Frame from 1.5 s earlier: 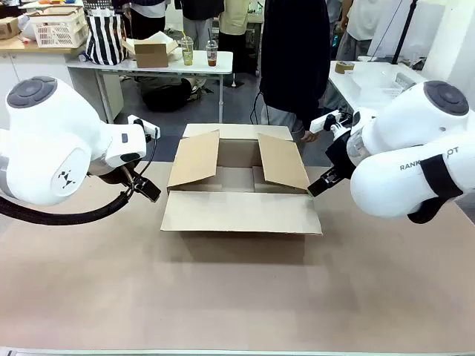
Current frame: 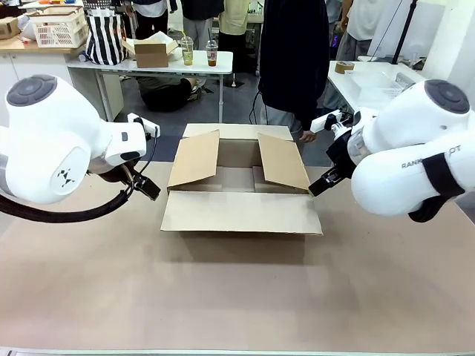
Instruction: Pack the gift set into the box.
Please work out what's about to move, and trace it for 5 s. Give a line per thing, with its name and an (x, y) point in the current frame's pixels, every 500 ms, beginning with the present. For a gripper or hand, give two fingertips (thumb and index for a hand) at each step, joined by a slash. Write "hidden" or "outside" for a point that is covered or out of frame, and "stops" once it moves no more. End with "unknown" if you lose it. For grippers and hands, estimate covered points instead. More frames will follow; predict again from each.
hand on the left: (314, 138)/(304, 142) (315, 137)/(306, 142) (317, 137)/(307, 142) (341, 120)/(335, 125) (381, 92)/(381, 97) (405, 76)/(408, 80) outside outside outside outside (370, 76)/(362, 84)
robot's left gripper: (155, 198)/(129, 182) (128, 149)/(95, 126) (123, 144)/(89, 119) (70, 145)/(35, 106) (78, 142)/(44, 105) (43, 148)/(9, 102) (40, 140)/(6, 90) (40, 145)/(7, 96) (101, 113)/(66, 88) (79, 62)/(64, 76) (102, 38)/(96, 71)
robot's right gripper: (335, 177)/(311, 192) (368, 159)/(340, 171) (395, 154)/(361, 168) (375, 110)/(358, 103) (353, 129)/(344, 118) (363, 119)/(353, 105) stops

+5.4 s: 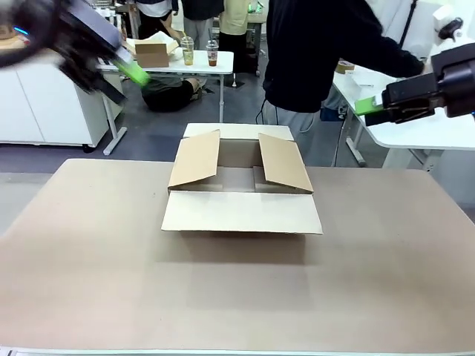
hand on the left: (426, 65)/(430, 71) outside outside outside outside (379, 82)/(373, 88) (402, 71)/(403, 78) (418, 68)/(423, 74) (412, 58)/(417, 65) (402, 46)/(406, 54) (390, 48)/(395, 56)
robot's left gripper: (138, 78)/(122, 99) (216, 157)/(187, 160) (219, 152)/(189, 155) (201, 151)/(167, 151) (236, 155)/(203, 154) (223, 161)/(191, 157) (213, 158)/(181, 148) (199, 138)/(166, 127) (170, 120)/(133, 111) (138, 130)/(99, 127) (201, 137)/(167, 141)

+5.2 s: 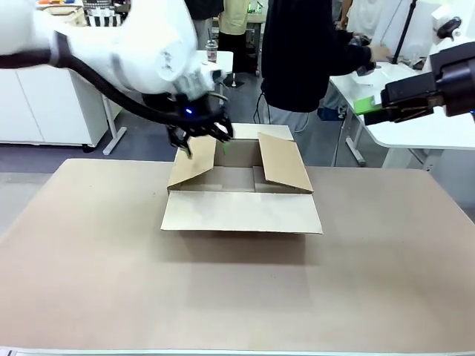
hand on the left: (385, 49)/(390, 56) (390, 70)/(393, 79) (423, 62)/(430, 68) outside outside (400, 55)/(405, 63) (361, 47)/(362, 56) (359, 51)/(359, 62) outside outside (377, 81)/(383, 90)
robot's left gripper: (228, 157)/(195, 159) (235, 162)/(204, 160) (217, 169)/(187, 157) (207, 160)/(178, 142) (187, 138)/(155, 120) (154, 132)/(119, 117) (139, 150)/(101, 144) (138, 155)/(100, 151) stops
robot's right gripper: (363, 121)/(354, 108) (363, 121)/(354, 108) (363, 121)/(354, 108) (363, 121)/(354, 108) (363, 121)/(354, 108) (363, 121)/(354, 108) (363, 121)/(354, 107) (363, 121)/(354, 107) (375, 104)/(342, 93) (375, 119)/(339, 122) (344, 104)/(310, 112)

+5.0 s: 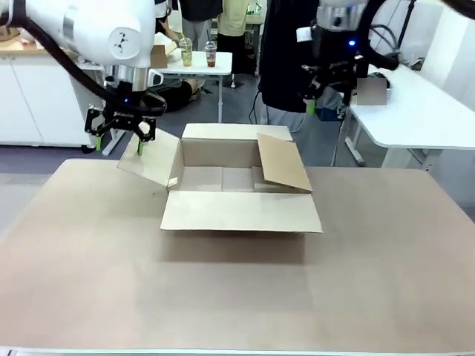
brown cardboard box: (235, 183) (235, 183) (235, 183) (235, 183) (235, 183) (235, 183) (235, 183) (243, 180) (249, 177) stops
white plastic basket with gift set: (376, 87) (375, 86) hidden hidden hidden hidden hidden (318, 102) (306, 105) (286, 110) (274, 106)
hand on the left: (377, 81)/(383, 90) (377, 79)/(381, 90) outside (292, 128)/(288, 132) outside outside outside (315, 93)/(314, 102) (294, 99)/(294, 107) (260, 108)/(260, 116) (239, 101)/(236, 110)
hand on the right: outside (352, 59)/(356, 63) outside outside outside outside outside outside outside (307, 90)/(312, 96) (306, 92)/(312, 98)
robot's right gripper: (344, 104)/(310, 112) (294, 102)/(263, 112) (280, 104)/(249, 113) (279, 106)/(249, 115) (275, 122)/(246, 134) (285, 149)/(256, 163) (289, 163)/(258, 174) (310, 147)/(280, 159) (327, 132)/(295, 140) (350, 131)/(318, 137) (368, 141)/(335, 146)

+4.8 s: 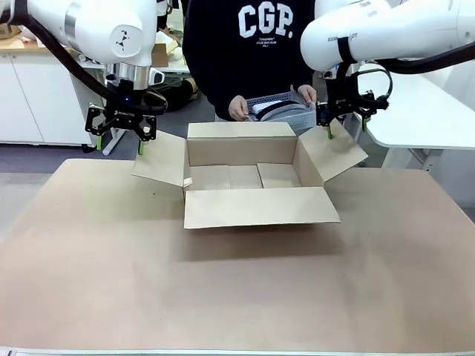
white plastic basket with gift set: (278, 113) (267, 97) (259, 101) (254, 119) (251, 146) (251, 159) (251, 165) (251, 171) stops
hand on the left: (246, 111)/(244, 119) (227, 86)/(225, 97) (213, 87)/(209, 99) (201, 107)/(196, 118) (195, 134)/(189, 143) (200, 131)/(194, 141) (205, 119)/(201, 129) (209, 106)/(207, 116) outside outside outside
hand on the right: (307, 97)/(314, 102) (303, 85)/(309, 92) (300, 89)/(307, 97) (299, 104)/(308, 111) (297, 129)/(307, 138) (294, 127)/(302, 137) (290, 113)/(297, 124) (287, 100)/(292, 111) outside outside outside
robot's right gripper: (365, 132)/(332, 138) (366, 155)/(334, 159) stops

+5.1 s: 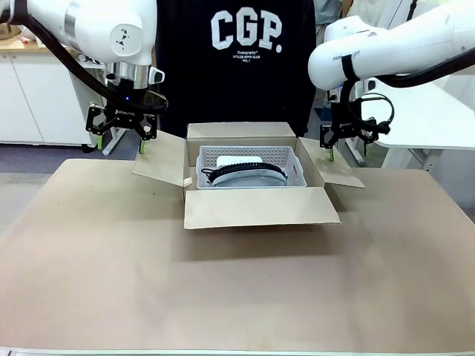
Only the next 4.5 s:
hand on the left: outside outside outside outside (188, 136)/(183, 158) (196, 147)/(184, 159) (197, 147)/(183, 158) (213, 156)/(200, 165) (232, 167)/(220, 175) (252, 178)/(241, 186)
hand on the right: outside outside outside outside (303, 131)/(309, 147) (295, 143)/(298, 150) (293, 145)/(300, 151) (282, 146)/(291, 151) (268, 148)/(278, 152) (254, 149)/(265, 153)
robot's left gripper: (139, 152)/(101, 148) (161, 79)/(119, 92) (101, 28)/(93, 80) (41, 17)/(51, 80) (57, 13)/(64, 75) stops
robot's right gripper: (366, 156)/(334, 159) (439, 130)/(400, 122) (467, 151)/(449, 116) (458, 155)/(446, 116) (461, 156)/(447, 119) stops

